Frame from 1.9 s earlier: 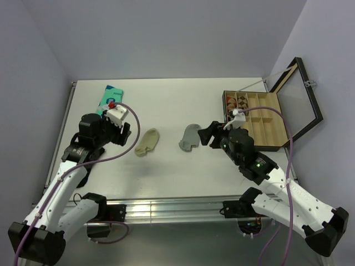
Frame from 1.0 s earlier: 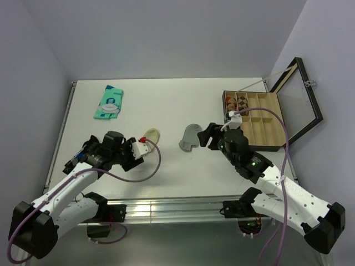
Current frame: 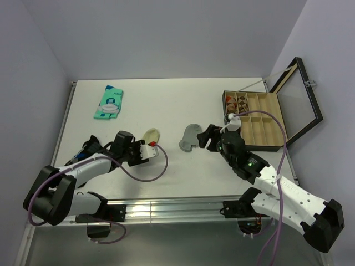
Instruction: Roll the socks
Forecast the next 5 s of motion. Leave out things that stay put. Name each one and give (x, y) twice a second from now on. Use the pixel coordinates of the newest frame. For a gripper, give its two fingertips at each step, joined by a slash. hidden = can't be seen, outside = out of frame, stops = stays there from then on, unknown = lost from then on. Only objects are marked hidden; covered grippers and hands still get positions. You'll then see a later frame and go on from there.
pale yellow sock: (148, 142) (149, 139) (156, 143) (158, 149) (156, 152) (153, 156) (150, 160) (150, 161) (150, 161) (155, 159) (159, 157)
robot's left gripper: (139, 149)/(141, 158) (143, 151)/(143, 152) (151, 152)/(151, 152) (155, 159)/(155, 159) (153, 162)/(153, 162) (151, 165)/(151, 165) (149, 170)/(149, 170) (149, 170)/(149, 170) (148, 167)/(148, 167) (148, 158)/(150, 159) (141, 143)/(144, 149)
robot's right gripper: (198, 135)/(210, 136) (198, 136)/(210, 138) (196, 139)/(208, 139) (187, 153)/(195, 149) (166, 168)/(174, 161) (153, 168)/(160, 160) (150, 167)/(155, 160) (149, 170)/(154, 164) (150, 166)/(150, 166) (155, 165)/(155, 165) (156, 163)/(156, 163)

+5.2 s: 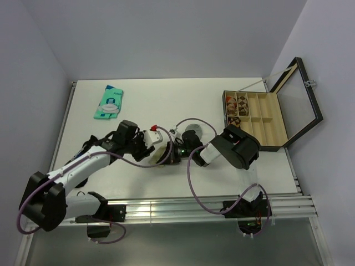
pale yellow sock: (160, 156) (162, 156) (162, 155) (163, 155) (165, 155) (164, 157) (161, 162) (159, 161) (157, 162) (154, 166) (151, 167)
robot's left gripper: (145, 146)/(149, 154) (152, 154)/(153, 165) (157, 158)/(157, 169) (158, 162)/(158, 167) (162, 167)/(162, 167) (160, 168)/(160, 168) (157, 168)/(157, 168) (158, 165)/(158, 165) (155, 169)/(155, 169) (153, 170)/(153, 170) (151, 172)/(151, 172)
robot's right gripper: (158, 163)/(158, 163) (159, 163)/(159, 163) (159, 162)/(159, 162) (160, 162)/(160, 162) (163, 160)/(166, 161) (169, 152)/(175, 154) (178, 143)/(184, 145) (177, 158)/(183, 157) (162, 170)/(168, 164) (152, 176)/(156, 169) (151, 175)/(156, 168)

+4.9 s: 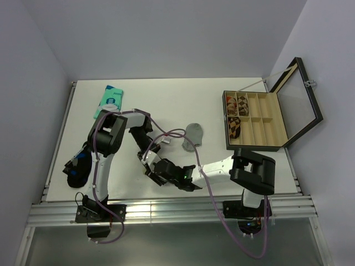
pale yellow sock: (151, 167) (151, 166) (150, 166) (149, 168) (151, 163) (149, 161) (149, 161) (149, 161) (150, 159) (151, 159) (154, 160)
robot's left gripper: (151, 172)/(151, 172) (150, 173)/(150, 173) (148, 174)/(148, 174) (148, 170)/(150, 170) (138, 146)/(141, 147) (138, 143)/(142, 150) (144, 153)/(147, 163) (148, 161)/(149, 172) (149, 163)/(150, 173) (151, 165)/(151, 168) (152, 164)/(152, 166)
robot's right gripper: (152, 175)/(157, 169) (150, 177)/(155, 170) (151, 173)/(151, 173) (151, 172)/(151, 172) (153, 170)/(154, 170) (150, 168)/(150, 168) (151, 167)/(151, 167) (152, 167)/(152, 167) (152, 167)/(152, 167) (154, 167)/(154, 167) (159, 163)/(164, 162)

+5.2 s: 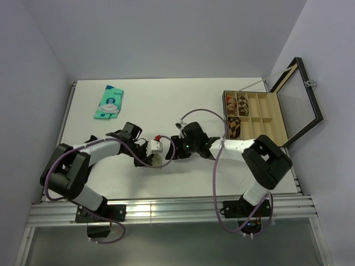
pale yellow sock: (155, 161) (151, 166) (145, 175) (143, 175) (142, 174) (144, 170) (146, 166) (147, 162) (150, 161) (151, 161) hidden
robot's left gripper: (151, 164)/(151, 166) (149, 170)/(148, 171) (144, 178)/(144, 179) (143, 179)/(143, 180) (143, 178)/(143, 179) (142, 162)/(143, 165) (128, 131)/(131, 134) (129, 129)/(134, 139) (145, 158)/(146, 170) (150, 156)/(150, 167) (152, 159)/(151, 168)
robot's right gripper: (166, 158)/(172, 157) (172, 163)/(178, 159) (150, 177)/(155, 170) (144, 181)/(149, 175) (146, 179)/(146, 179) (148, 176)/(148, 176) (151, 170)/(151, 170) (152, 167)/(152, 167) (157, 165)/(157, 165) stops

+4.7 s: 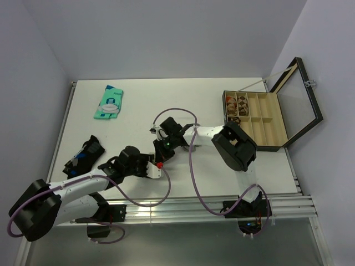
pale yellow sock: (151, 161) hidden hidden hidden (156, 162) (152, 168) hidden hidden hidden hidden hidden
robot's left gripper: (150, 157)/(150, 167) (153, 160)/(153, 166) (154, 164)/(154, 164) (152, 164)/(152, 164) (153, 162)/(153, 162) (151, 170)/(151, 170) (150, 172)/(150, 172) (150, 172)/(150, 172) (149, 172)/(150, 173) (147, 171)/(147, 172) (147, 165)/(147, 167)
robot's right gripper: (157, 165)/(157, 165) (157, 165)/(157, 165) (162, 165)/(166, 164) (177, 151)/(184, 150) (179, 157)/(185, 155) (161, 169)/(166, 163) (150, 175)/(155, 168) (150, 176)/(155, 168) (147, 175)/(152, 167) (148, 173)/(149, 171) (147, 172)/(149, 169)

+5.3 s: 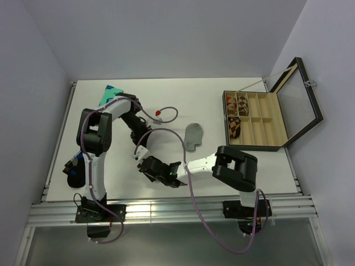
pale yellow sock: hidden (162, 157) hidden hidden hidden hidden (255, 109) (254, 109) (254, 110) (254, 109) hidden
robot's left gripper: (144, 149)/(145, 152) (137, 129)/(139, 132) (136, 130)/(139, 133) (137, 127)/(139, 130) (139, 127)/(141, 130) (140, 123)/(143, 126) (140, 122)/(143, 126) (140, 122)/(143, 125) (141, 121)/(144, 124) (143, 122)/(146, 126) (158, 140)/(161, 150)
robot's right gripper: (147, 171)/(149, 169) (160, 162)/(162, 161) (171, 144)/(173, 144) (220, 123)/(222, 124) (256, 113)/(258, 115) (260, 106)/(262, 107) (253, 106)/(256, 106) (250, 108)/(253, 108) (250, 108)/(257, 110) (253, 100)/(261, 103) (238, 107)/(247, 110)

